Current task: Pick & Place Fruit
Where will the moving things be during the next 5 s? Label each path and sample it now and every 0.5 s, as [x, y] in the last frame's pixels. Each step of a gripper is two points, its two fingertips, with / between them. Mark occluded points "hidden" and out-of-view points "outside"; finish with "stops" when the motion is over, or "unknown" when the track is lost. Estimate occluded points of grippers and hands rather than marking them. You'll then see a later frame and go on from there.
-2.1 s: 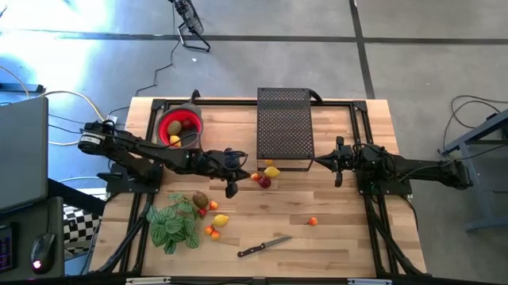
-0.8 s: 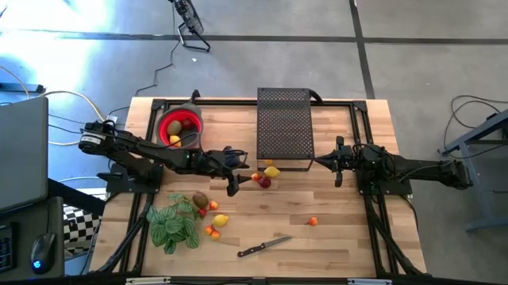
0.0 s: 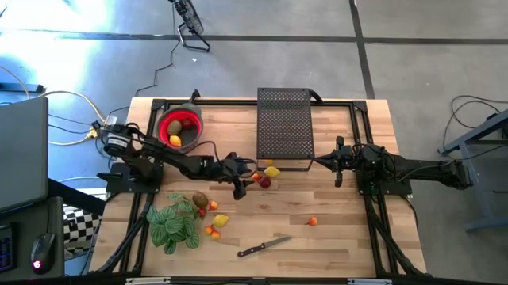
robot's left gripper: [252, 172]/[254, 182] [254, 171]/[257, 182] [253, 170]/[257, 181] [254, 170]/[257, 180] [254, 172]/[257, 182] [257, 173]/[260, 184] [256, 174]/[260, 184] [256, 174]/[259, 184] [256, 175]/[259, 183] [257, 177]/[259, 182] [259, 179]/[260, 185]

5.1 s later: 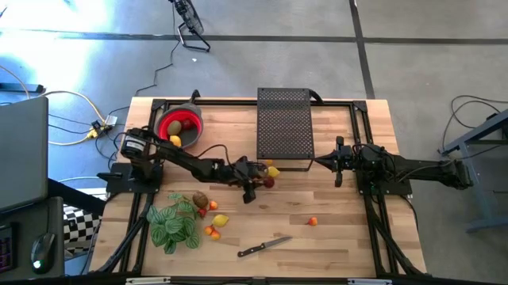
small orange-red cherry: [259, 177] [262, 176] [259, 171] [251, 158] hidden hidden hidden [185, 138] stops
robot's left gripper: [261, 179]/[263, 185] [257, 180]/[258, 186] [259, 178]/[260, 183] [243, 153]/[246, 159] [212, 123]/[217, 126] [188, 112]/[194, 113] [178, 120]/[184, 121] [176, 120]/[186, 121] [195, 113]/[201, 115] [229, 136]/[230, 138] [248, 163]/[248, 165]

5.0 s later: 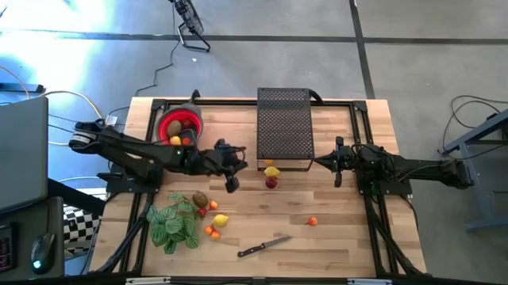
robot's left gripper: [248, 163]/[248, 165] [262, 176]/[263, 178] [268, 179]/[268, 180] [273, 177]/[273, 178] [280, 179]/[280, 179] [271, 185]/[271, 185] [272, 190]/[272, 190] [269, 184]/[274, 190] [266, 181]/[277, 194] [268, 186]/[279, 199] [275, 193]/[286, 205]

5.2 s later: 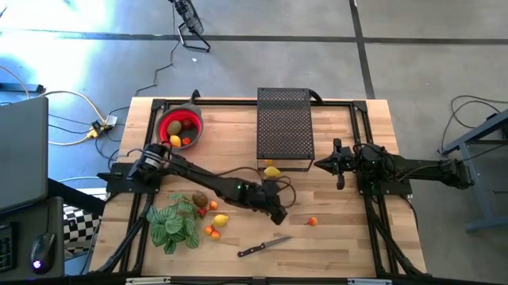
robot's left gripper: [273, 198]/[285, 210] [259, 185]/[274, 194] [263, 181]/[277, 191] [266, 175]/[279, 185] stops

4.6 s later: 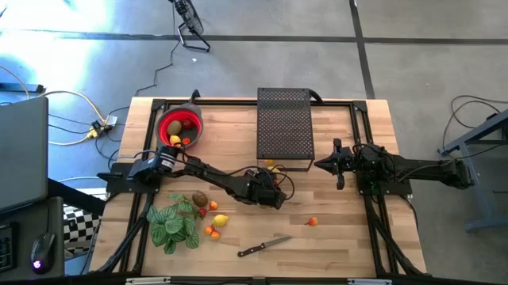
dark red plum: [271, 182] [268, 183] [264, 184] hidden hidden hidden hidden [186, 131] stops
robot's left gripper: [268, 179]/[277, 185] [268, 178]/[277, 185] [260, 181]/[268, 190] [227, 167]/[237, 174] [201, 135]/[213, 139] [188, 116]/[200, 120] [183, 116]/[194, 119] [176, 130]/[186, 133] [178, 129]/[188, 132] [180, 129]/[191, 131] [179, 130]/[193, 133]

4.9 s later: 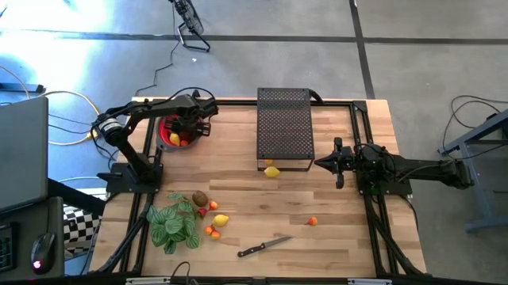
robot's left gripper: [180, 130]/[193, 133] [178, 128]/[193, 132] [189, 111]/[203, 114] [219, 105]/[229, 112] [245, 132]/[251, 142] [264, 163]/[267, 175] [276, 178]/[278, 190] stops

